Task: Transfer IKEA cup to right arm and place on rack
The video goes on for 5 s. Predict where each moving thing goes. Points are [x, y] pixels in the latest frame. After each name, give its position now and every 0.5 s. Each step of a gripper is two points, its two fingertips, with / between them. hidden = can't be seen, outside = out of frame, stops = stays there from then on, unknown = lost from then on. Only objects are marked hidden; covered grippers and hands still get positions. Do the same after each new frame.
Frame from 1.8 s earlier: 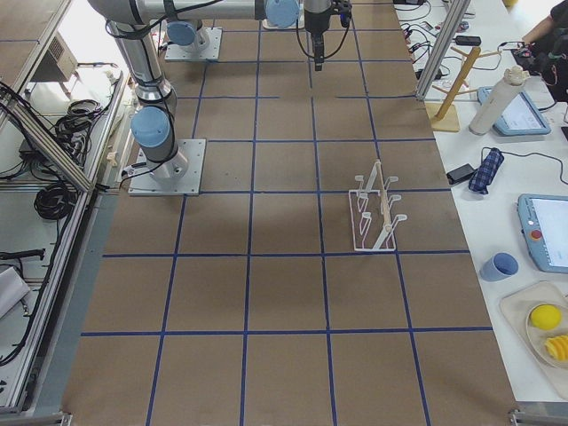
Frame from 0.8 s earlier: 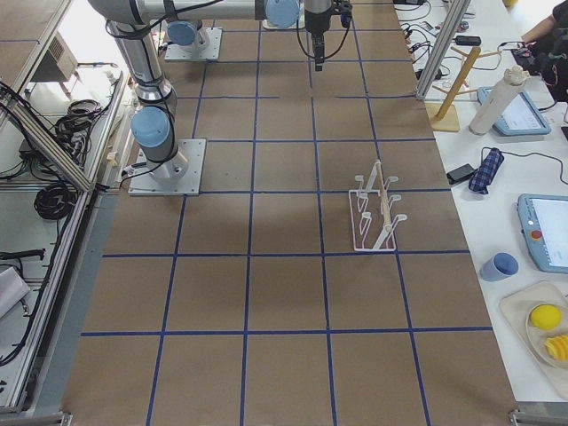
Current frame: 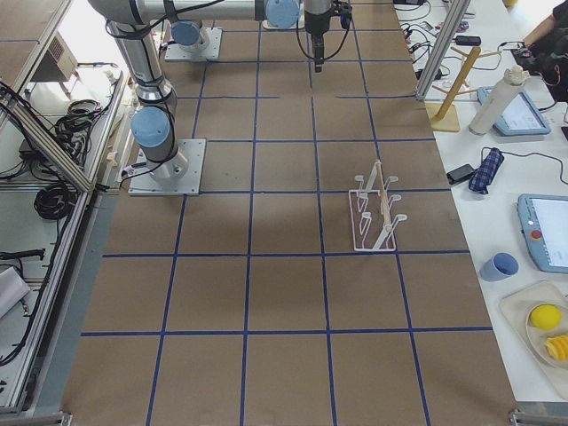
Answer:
robot's left gripper: outside outside outside outside outside/[296, 2] [302, 0]/[297, 7] [302, 5]/[297, 12] [301, 9]/[297, 14] [300, 11]/[300, 11] outside outside
robot's right gripper: [316, 56]/[318, 73] [316, 56]/[318, 73] [316, 57]/[318, 73] [316, 56]/[318, 73] [316, 56]/[318, 73] [316, 56]/[318, 73] [316, 56]/[318, 73] [315, 56]/[317, 73] [316, 56]/[318, 73] [319, 65]/[323, 82] [322, 85]/[329, 104]

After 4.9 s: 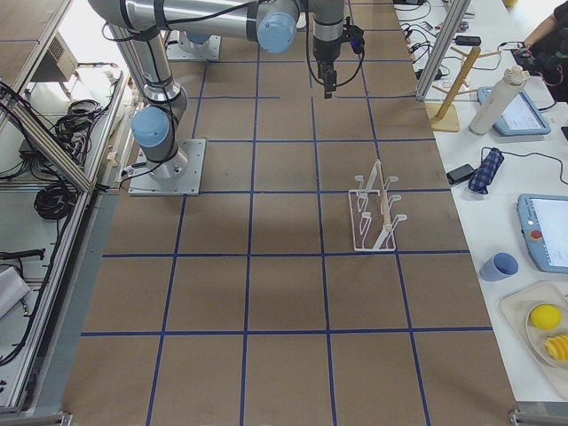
robot's left gripper: outside [318, 6]/[318, 5] [315, 9]/[315, 9] [307, 9]/[308, 8] [303, 7]/[303, 7] [295, 14]/[295, 13] stops
robot's right gripper: [322, 80]/[328, 98] [319, 96]/[325, 120] [306, 87]/[304, 116] [302, 63]/[293, 92] [309, 49]/[291, 74] [307, 35]/[286, 57] [308, 19]/[288, 41] [305, 9]/[286, 32] [305, 5]/[286, 28] outside/[289, 22] outside/[290, 22]

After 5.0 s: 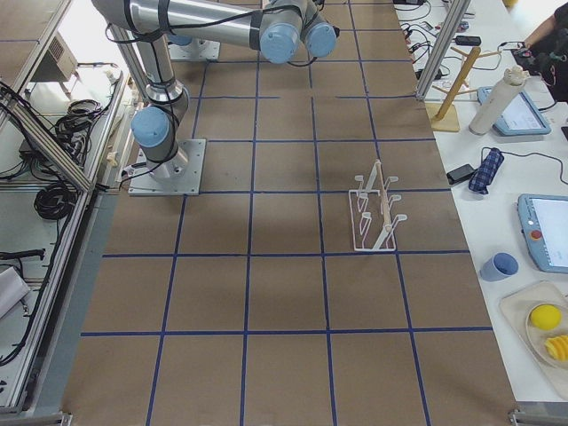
light blue cup: hidden hidden hidden hidden hidden hidden [327, 111] [340, 140] [354, 170] [354, 176] [354, 181]
robot's left gripper: [294, 14]/[295, 13] [294, 13]/[295, 13] [293, 14]/[295, 12] [288, 16]/[300, 2] [294, 20]/[307, 6] [304, 23]/[317, 16] [306, 13]/[313, 17] outside/[301, 2] outside stops
robot's right gripper: outside/[290, 22] [307, 0]/[293, 18] [308, 2]/[296, 19] [311, 4]/[299, 21] [315, 18]/[305, 36] [315, 63]/[310, 81] [331, 97]/[333, 112] [352, 134]/[358, 146] [355, 158]/[361, 171] [358, 165]/[364, 179] [360, 152]/[368, 171]

